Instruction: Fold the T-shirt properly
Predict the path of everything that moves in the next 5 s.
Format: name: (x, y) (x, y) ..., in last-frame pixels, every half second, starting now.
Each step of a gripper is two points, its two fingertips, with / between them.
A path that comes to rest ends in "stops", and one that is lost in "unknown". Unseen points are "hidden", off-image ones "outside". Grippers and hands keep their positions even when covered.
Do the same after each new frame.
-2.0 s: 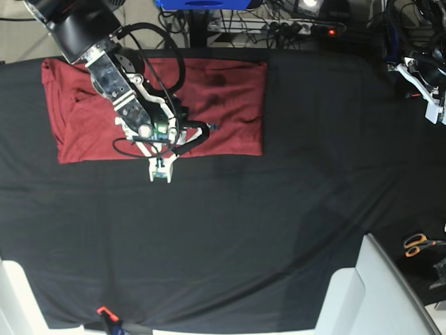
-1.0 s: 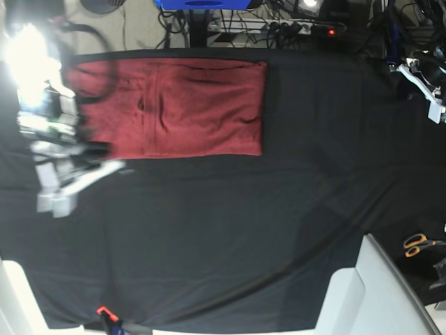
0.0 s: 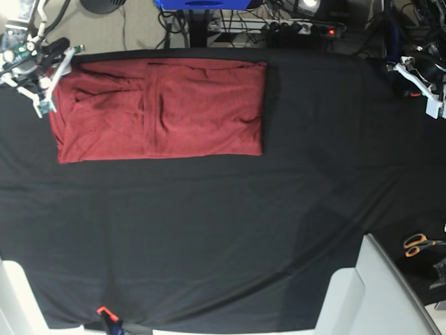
robot's left gripper: (398, 94)/(398, 94) (387, 94)/(387, 94) (387, 94)/(387, 94) (387, 94)/(387, 94) (387, 94)/(387, 94) (387, 94)/(387, 94) (387, 95)/(386, 95) (387, 100)/(387, 100) (387, 99)/(387, 99) (386, 98)/(386, 98) (387, 94)/(387, 94)
robot's right gripper: (62, 80)/(45, 85) (67, 81)/(47, 88) (63, 86)/(57, 88) (53, 96)/(53, 96) (49, 112)/(49, 112) (54, 110)/(40, 114) (34, 104)/(30, 105) (51, 93)/(51, 93) (27, 122)/(27, 122) (58, 162)/(39, 167) (24, 128)/(3, 119)

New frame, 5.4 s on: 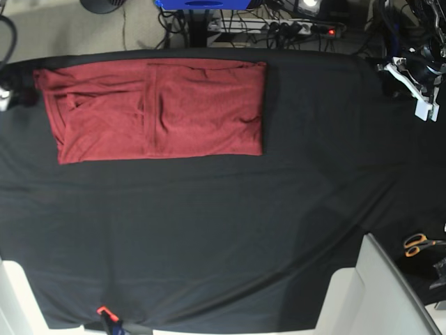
red T-shirt: (155, 110) (155, 110) (157, 110) (161, 109) (165, 108) (184, 109) (204, 108) (208, 108) stops
robot's right gripper: (33, 106)/(18, 93) (68, 108)/(52, 98) (91, 112)/(74, 104) (112, 108)/(97, 102) (108, 96)/(107, 96) (126, 114)/(125, 114) (181, 111)/(179, 112) (194, 121)/(192, 121) (192, 121)/(190, 121) (207, 102)/(204, 102) (207, 113)/(205, 113)

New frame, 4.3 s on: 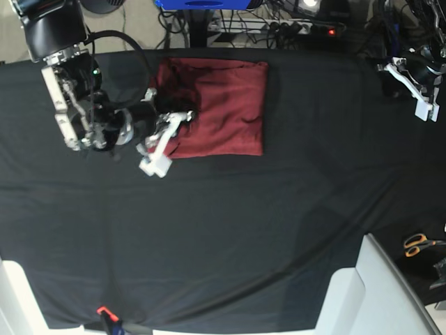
robot's left gripper: (387, 94)/(387, 94) (387, 90)/(387, 90) (390, 91)/(390, 91) (390, 92)/(390, 92) (389, 92)/(389, 92) (392, 94)/(392, 93) (399, 99)/(399, 99) (399, 99)/(399, 99) (422, 92)/(422, 92) (427, 84)/(426, 84) (422, 82)/(422, 82)
robot's right gripper: (194, 118)/(192, 118) (207, 107)/(205, 107) (207, 113)/(205, 113) (216, 109)/(213, 109) (230, 112)/(208, 112) (245, 109)/(223, 111) (268, 87)/(247, 96) (289, 80)/(269, 94) (165, 142)/(164, 142) (160, 127)/(159, 127) (178, 119)/(178, 119)

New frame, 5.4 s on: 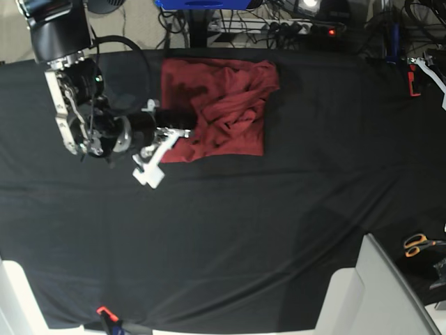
robot's left gripper: (423, 83)/(423, 83) (423, 83)/(423, 83) (423, 83)/(423, 83) (419, 89)/(419, 89) (419, 87)/(419, 87) (419, 87)/(419, 87) (419, 87)/(419, 87) (419, 87)/(419, 87) (386, 95)/(385, 95) (369, 113)/(369, 113) (316, 119)/(316, 119)
robot's right gripper: (192, 132)/(191, 132) (236, 132)/(235, 132) (200, 132)/(199, 132) (198, 131)/(197, 131) (212, 132)/(212, 132) (233, 135)/(233, 135) (249, 145)/(248, 145) (243, 128)/(242, 128) (214, 143)/(213, 143) (171, 123)/(171, 123) (145, 126)/(144, 126)

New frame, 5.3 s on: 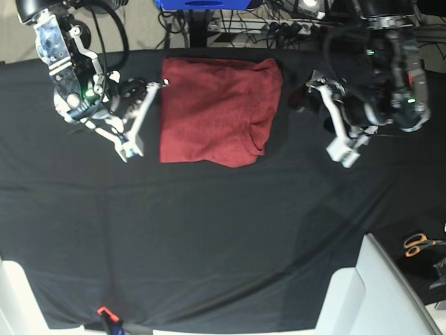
red T-shirt: (217, 110) (216, 110) (216, 110) (215, 109) (214, 107) (210, 112) (204, 126) (199, 135) (195, 129) stops
robot's left gripper: (326, 126)/(294, 106) (308, 109)/(282, 99) (272, 103)/(248, 94) (242, 104)/(221, 96) (230, 93)/(226, 90) (242, 107)/(240, 101) (240, 143)/(240, 136) (211, 162)/(213, 155) (203, 148)/(204, 141) (209, 148)/(210, 141) (216, 149)/(217, 142)
robot's right gripper: (139, 111)/(139, 111) (137, 91)/(137, 91) (136, 95)/(136, 95) (130, 95)/(129, 96) (85, 110)/(84, 110) (87, 106)/(86, 106) (87, 108)/(86, 108) (78, 108)/(78, 108) (75, 108)/(75, 108) stops

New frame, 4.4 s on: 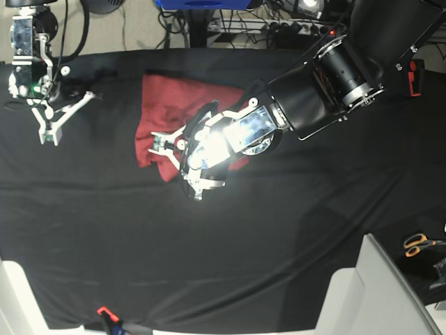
red T-shirt: (194, 126) (195, 127) (195, 128) (196, 130) (197, 134) (195, 138) (195, 139) (195, 139) (195, 137) (196, 134) (196, 133)
robot's left gripper: (205, 148)/(206, 141) (220, 150)/(221, 143) (207, 149)/(208, 142) (212, 148)/(213, 141) (213, 178)/(216, 143) (213, 210)/(215, 173) (208, 206)/(212, 178) (204, 108)/(204, 108) (209, 113)/(209, 113) (221, 95)/(221, 95) (213, 113)/(213, 113)

